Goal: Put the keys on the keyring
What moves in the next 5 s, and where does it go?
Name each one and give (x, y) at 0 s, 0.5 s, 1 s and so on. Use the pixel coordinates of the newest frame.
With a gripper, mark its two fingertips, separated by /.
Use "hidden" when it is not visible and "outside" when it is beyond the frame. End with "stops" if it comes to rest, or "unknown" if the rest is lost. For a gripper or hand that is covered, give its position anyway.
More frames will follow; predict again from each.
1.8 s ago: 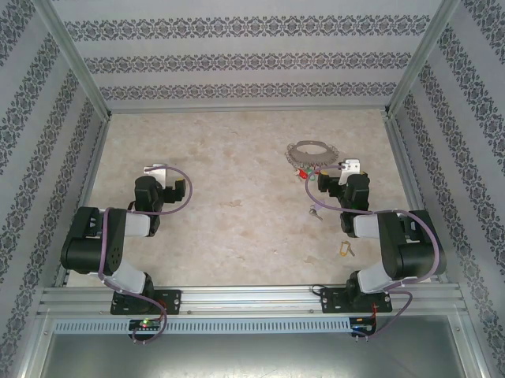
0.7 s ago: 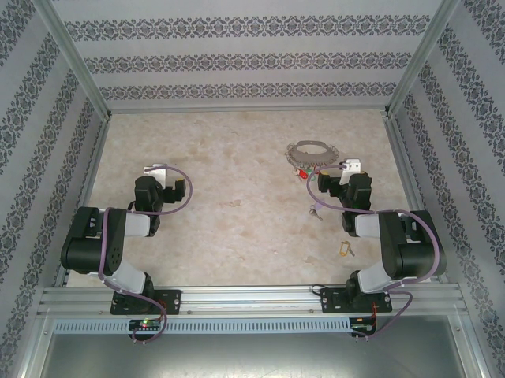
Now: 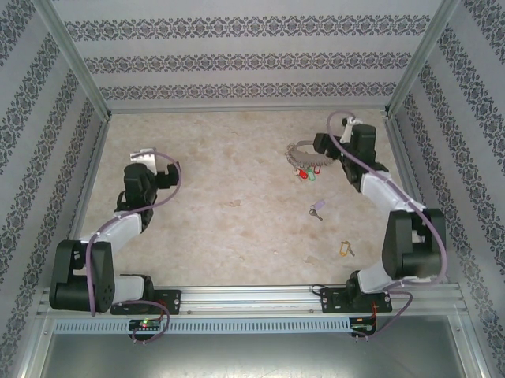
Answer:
metal keyring plate with tagged keys: (312, 155) (312, 155) (312, 155) (292, 180) (273, 205) (269, 210) (269, 210) (268, 211) (261, 213) (257, 207) (256, 201)
robot's left gripper: (146, 164)/(173, 163) (153, 155)/(176, 146) (150, 160)/(173, 149) (153, 164)/(176, 154) (176, 171)/(196, 163) (229, 196)/(245, 190) (242, 205)/(255, 199) (246, 202)/(257, 197) (247, 198)/(259, 193) (234, 193)/(252, 187) (240, 201)/(251, 196)
robot's right gripper: (319, 138)/(340, 142) (295, 140)/(308, 147) (289, 144)/(302, 150) (274, 161)/(287, 162) (257, 199)/(269, 199) (271, 176)/(281, 178) (270, 186)/(279, 187) (270, 196)/(276, 197) (272, 198)/(272, 198) (274, 195)/(274, 195) (271, 191)/(271, 191)

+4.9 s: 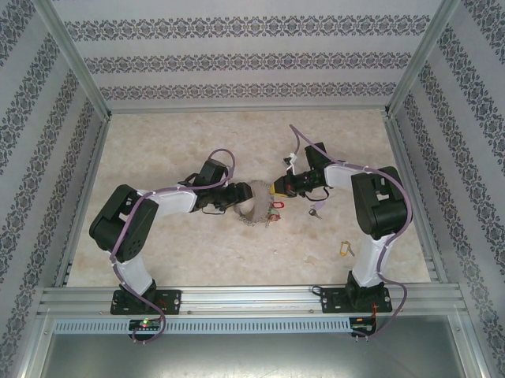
metal keyring plate with tagged keys: (256, 202) (256, 195) (256, 188) (254, 182) (251, 164) (251, 151) (252, 147) (252, 150) stops
robot's left gripper: (237, 202)/(251, 196) (244, 188)/(247, 187) (246, 173)/(250, 171) (245, 169)/(245, 169) (240, 150)/(240, 150) (235, 133)/(235, 133) (240, 133)/(240, 133) (240, 135)/(240, 135) stops
robot's right gripper: (271, 192)/(271, 192) (271, 185)/(271, 186) (272, 178)/(272, 178) (273, 174)/(275, 174) (294, 155)/(299, 155) (275, 185)/(280, 178) (256, 190)/(261, 182) (255, 185)/(259, 179) (253, 183)/(256, 179) (256, 177)/(256, 176) (257, 178)/(257, 178)

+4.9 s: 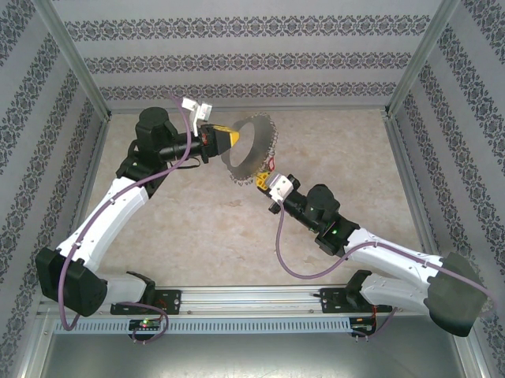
metal keyring plate with tagged keys: (251, 149) (249, 166) (248, 182) (256, 203) (256, 213) (259, 219) (258, 221) (256, 219) (256, 217) (258, 215) (252, 220)
robot's left gripper: (238, 134)/(238, 135) (231, 155)/(233, 155) (227, 186)/(233, 183) (219, 195)/(230, 191) (215, 183)/(227, 183) (242, 189)/(245, 198) (254, 198)/(255, 207) (256, 204)/(256, 211) (252, 198)/(253, 207) (248, 191)/(250, 201) (253, 202)/(253, 212)
robot's right gripper: (257, 177)/(257, 177) (262, 184)/(263, 183) (261, 189)/(261, 189) (267, 192)/(267, 192) (254, 207)/(254, 207) (259, 216)/(259, 216) (260, 213)/(260, 213) (260, 211)/(260, 211) (263, 206)/(263, 205) (260, 212)/(260, 211) (261, 223)/(261, 222)

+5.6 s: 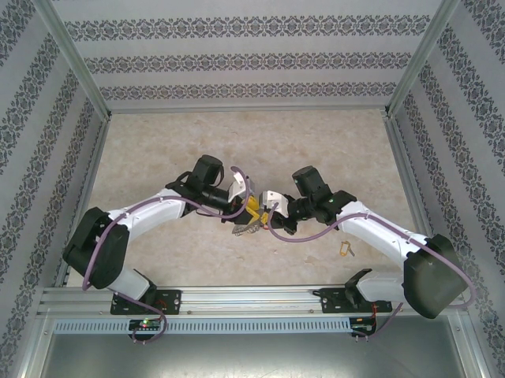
robot's left gripper: (259, 209)/(259, 218) (260, 211)/(259, 218) (261, 215)/(261, 216) (261, 216)/(261, 216) (261, 211)/(261, 211) (260, 210)/(261, 215) (261, 208)/(261, 214) (263, 208)/(263, 212) (261, 211)/(261, 211) (258, 205)/(258, 205) (259, 204)/(259, 204)
robot's right gripper: (263, 221)/(263, 220) (263, 218)/(263, 217) (263, 217)/(263, 216) (266, 220)/(266, 217) (265, 213)/(265, 212) (266, 214)/(266, 214) (267, 213)/(267, 212) (265, 211)/(265, 211) (267, 211)/(268, 204) (272, 209)/(274, 202) (302, 185)/(308, 184)

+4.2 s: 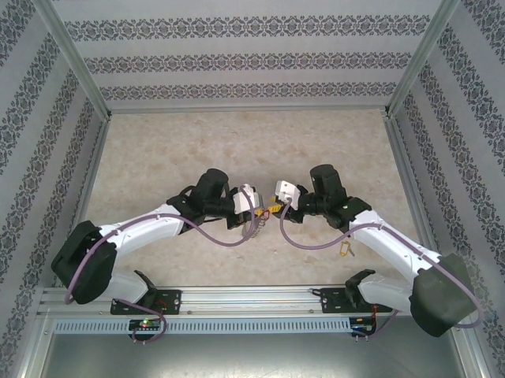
key with purple tag: hidden hidden hidden (316, 209) (316, 209) (316, 209) (316, 209) (316, 209) (317, 210) (305, 201) (288, 204)
robot's right gripper: (269, 208)/(270, 201) (275, 206)/(278, 198) (308, 198)/(316, 199) (310, 198)/(318, 200) (309, 205)/(317, 206) (313, 205)/(316, 205) (312, 205)/(317, 206) (313, 206)/(316, 207) (314, 207)/(315, 207) (309, 199)/(309, 199) (287, 201)/(287, 201)

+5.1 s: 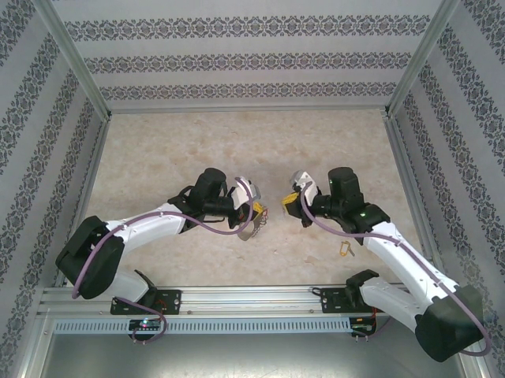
key with purple tag: (285, 205) (279, 204) (272, 204) (266, 204) stops
robot's right gripper: (282, 203)/(282, 203) (268, 207)/(268, 207) (263, 207)/(263, 207) (264, 203)/(264, 203) (267, 199)/(267, 198) (267, 200)/(268, 199) (267, 199)/(267, 199) (266, 200)/(266, 200) (265, 201)/(266, 200) (265, 202)/(265, 201) (269, 200)/(269, 199)

